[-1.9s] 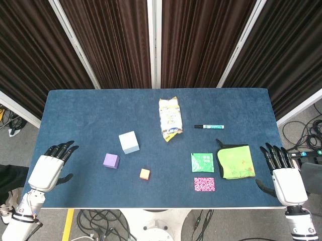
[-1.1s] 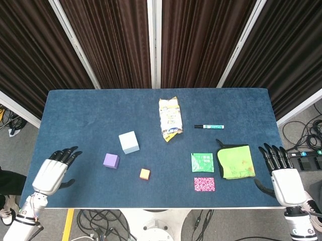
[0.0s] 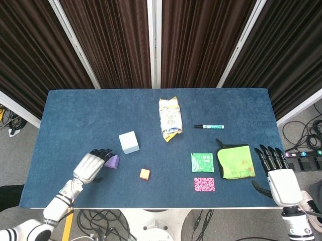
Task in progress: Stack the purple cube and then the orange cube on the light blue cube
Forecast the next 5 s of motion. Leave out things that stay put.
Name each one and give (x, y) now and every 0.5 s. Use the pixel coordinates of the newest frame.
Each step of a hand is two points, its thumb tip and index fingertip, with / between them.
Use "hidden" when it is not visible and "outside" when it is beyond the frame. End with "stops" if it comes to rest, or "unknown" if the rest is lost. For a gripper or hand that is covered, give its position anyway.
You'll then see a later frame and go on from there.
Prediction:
purple cube: (111, 161) (111, 161) (112, 161) (106, 154) (103, 145) (112, 138) (120, 137) (124, 137) stops
left robot hand: (103, 179)/(115, 154) (104, 174)/(116, 150) (108, 170)/(119, 151) (103, 163)/(112, 145) (101, 154)/(108, 135) (111, 148)/(116, 128) (121, 146)/(125, 127) (126, 146)/(128, 127) (128, 146)/(129, 127) (128, 145)/(130, 127) (129, 146)/(130, 124)
right robot hand: (252, 181)/(255, 148) (252, 180)/(255, 148) (253, 179)/(256, 147) (253, 179)/(256, 147) (253, 179)/(257, 147) (254, 178)/(258, 146) (255, 178)/(259, 146) (256, 176)/(261, 144) stops

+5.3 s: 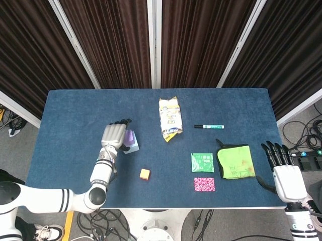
orange cube: (145, 174) (145, 174) (145, 174) (145, 174) (145, 174) (145, 174) (145, 174) (145, 174) (145, 174) (144, 174) (128, 164)
left robot hand: (129, 148)/(131, 121) (114, 148)/(116, 121) (98, 170)/(104, 152) (104, 190)/(116, 177) (121, 186)/(132, 174) (133, 184)/(142, 172) (138, 182)/(147, 170) (142, 180)/(149, 168) (142, 180)/(149, 168) (142, 180)/(148, 169) (127, 170)/(131, 158)
right robot hand: (257, 176)/(262, 144) (256, 176)/(261, 144) (255, 176)/(259, 144) (255, 177)/(259, 145) (256, 176)/(261, 144) (259, 175)/(266, 142) stops

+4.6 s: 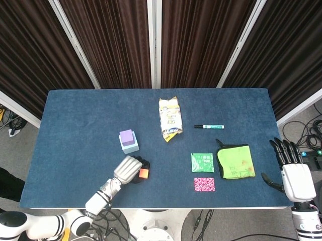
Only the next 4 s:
orange cube: (144, 173) (124, 162) (108, 136) (119, 136) (126, 136) stops
left robot hand: (142, 179)/(148, 168) (123, 168)/(127, 155) (109, 143)/(110, 129) (119, 142)/(121, 129) (126, 142)/(128, 128) (125, 141)/(128, 128) (126, 141)/(128, 128) (124, 141)/(129, 125) (123, 143)/(130, 116)

